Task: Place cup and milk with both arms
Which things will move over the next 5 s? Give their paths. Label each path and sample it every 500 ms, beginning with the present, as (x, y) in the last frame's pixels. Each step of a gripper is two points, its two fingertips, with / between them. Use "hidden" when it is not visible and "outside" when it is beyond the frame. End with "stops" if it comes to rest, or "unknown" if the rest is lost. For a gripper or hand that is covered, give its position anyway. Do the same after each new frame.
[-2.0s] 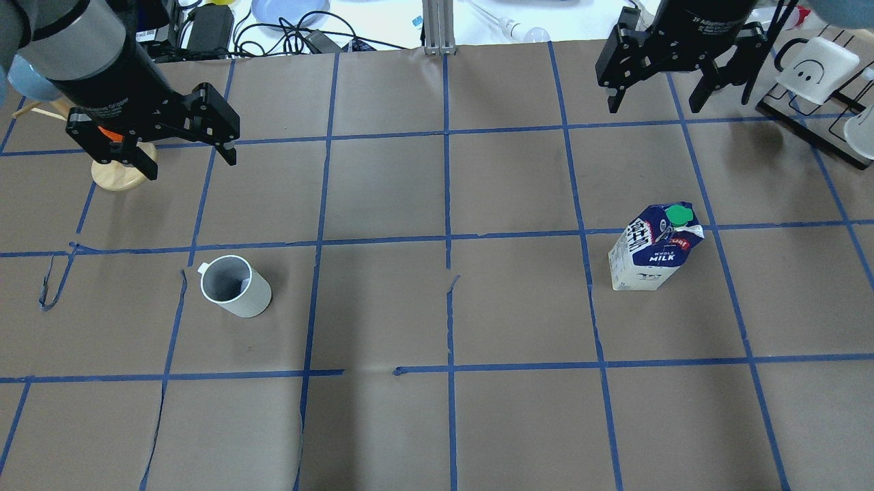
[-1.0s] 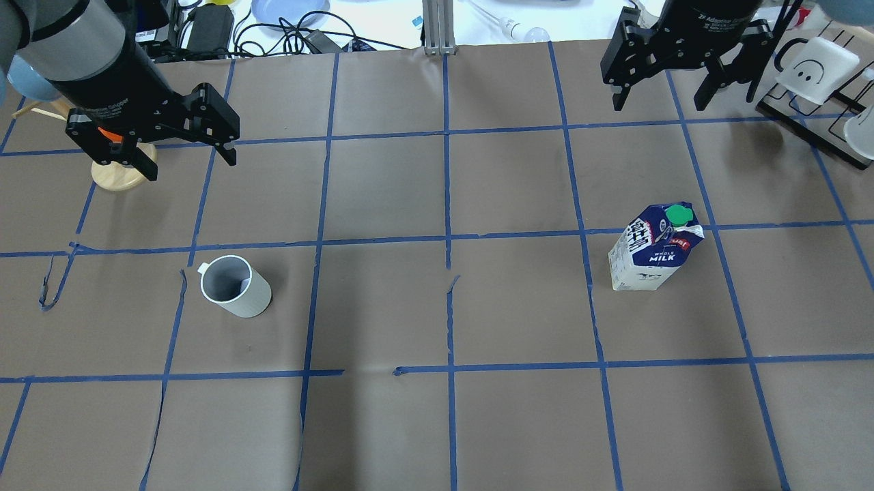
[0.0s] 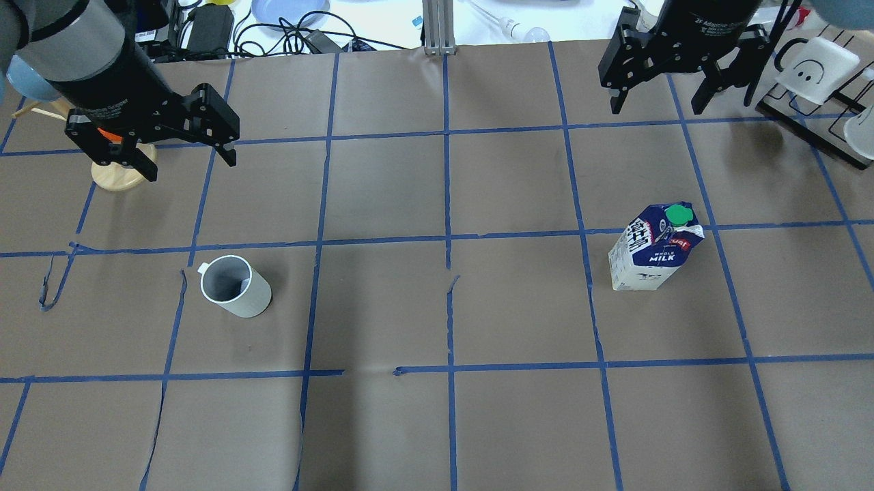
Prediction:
white mug: (236, 286) (236, 286) (236, 286) (236, 286) (236, 286) (236, 286) (237, 286) (256, 265) (283, 231) (345, 233) (380, 251)
robot's left gripper: (158, 175)/(231, 160) (157, 174)/(230, 160) (146, 189)/(217, 173) (140, 239)/(200, 215) (171, 281)/(225, 257) (182, 297)/(234, 273) (196, 300)/(234, 282) (206, 270)/(208, 269) (230, 227)/(232, 226) (316, 238)/(318, 237) (364, 265)/(365, 264)
robot's right gripper: (618, 108)/(693, 109) (621, 106)/(697, 107) (623, 104)/(700, 104) (626, 101)/(704, 101) (637, 105)/(717, 103) (638, 117)/(716, 114) (629, 119)/(704, 116) (625, 120)/(699, 115) (626, 119)/(699, 114) (631, 139)/(702, 134) (640, 182)/(703, 178)

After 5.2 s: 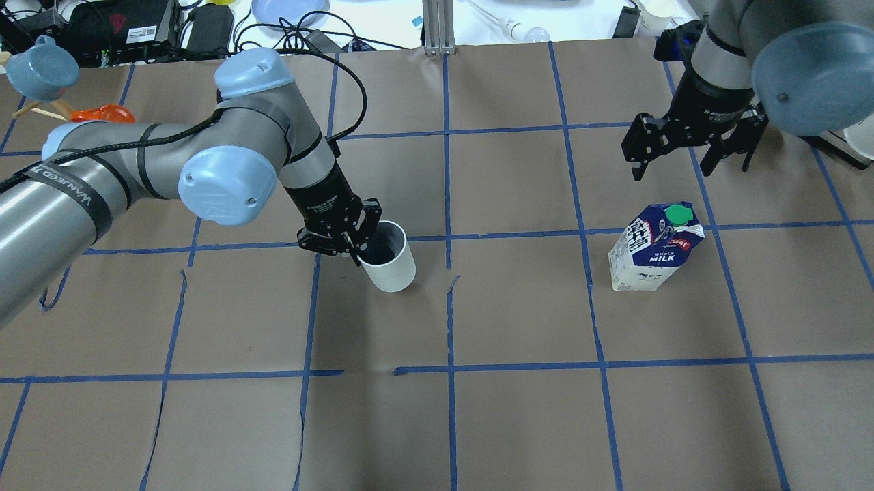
blue and white milk carton: (654, 248) (649, 239) (643, 230) (638, 222) (575, 230) (513, 244) (472, 268) stops
robot's left gripper: (366, 270)/(369, 268) (336, 246)/(374, 228) (239, 163)/(299, 145) (198, 162)/(262, 142) (178, 170)/(245, 164) (163, 178)/(231, 172) (165, 184)/(234, 178) (174, 188)/(243, 177) stops
robot's right gripper: (643, 199)/(704, 195) (652, 220)/(707, 218) (659, 225)/(692, 224) (642, 199)/(664, 199) (550, 206)/(574, 208) (475, 241)/(498, 245) (459, 250)/(485, 252) (456, 229)/(506, 230) (517, 158)/(586, 156) (594, 141)/(674, 139) (598, 150)/(678, 148)

